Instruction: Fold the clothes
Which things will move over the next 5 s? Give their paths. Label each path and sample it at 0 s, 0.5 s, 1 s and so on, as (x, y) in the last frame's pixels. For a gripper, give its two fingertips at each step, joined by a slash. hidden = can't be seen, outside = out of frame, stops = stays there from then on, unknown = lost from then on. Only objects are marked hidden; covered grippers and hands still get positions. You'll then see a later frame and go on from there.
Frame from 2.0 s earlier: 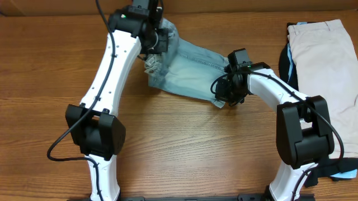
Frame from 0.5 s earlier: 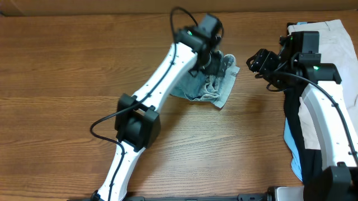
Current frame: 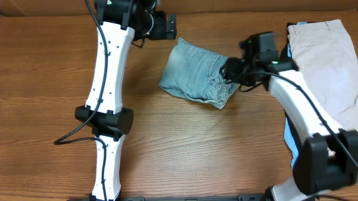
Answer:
light blue denim shorts: (199, 74) (199, 74) (201, 75) (185, 69) (169, 63) (164, 61) (163, 60) (121, 48) (86, 38) (67, 35) (60, 36)
robot's left gripper: (148, 35)/(176, 32) (154, 47)/(181, 48) (184, 73)/(206, 84) (168, 82)/(188, 96) (146, 62)/(167, 77) (182, 73)/(200, 89) (179, 78)/(189, 85) (149, 59)/(150, 60) (103, 36)/(104, 36) (90, 37)/(91, 36) (78, 42)/(101, 35)
robot's right gripper: (220, 72)/(231, 75) (221, 86)/(228, 89) (250, 64)/(268, 73) (252, 71)/(271, 81) (251, 73)/(271, 83) (251, 73)/(272, 82) (252, 73)/(272, 82) (252, 72)/(272, 81) (252, 71)/(272, 81) (251, 71)/(271, 80) (248, 69)/(268, 78)

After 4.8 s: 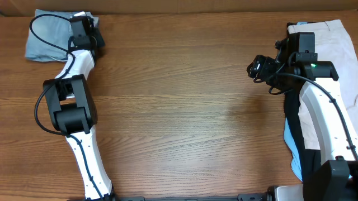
robot's left gripper: (82, 38)/(96, 33) (71, 35)/(96, 28) outside (50, 4)/outside (61, 33)/(95, 26) (62, 35)/(96, 28) (62, 36)/(96, 28) (62, 36)/(96, 28) (62, 36)/(96, 28) (62, 36)/(96, 28) (65, 38)/(101, 32)
robot's right gripper: (248, 70)/(268, 78) (247, 69)/(268, 78) (255, 44)/(283, 53) (306, 30)/(354, 27) (323, 3)/outside (298, 22)/(341, 21) (265, 88)/(295, 85) (254, 112)/(280, 110) (251, 117)/(277, 114) stops

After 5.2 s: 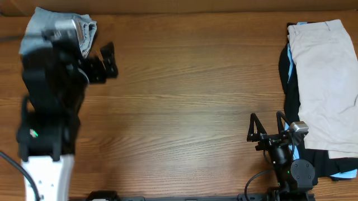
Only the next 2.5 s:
robot's left gripper: (75, 49)/(112, 46) (90, 105)/(121, 104) (96, 120)/(123, 117) stops

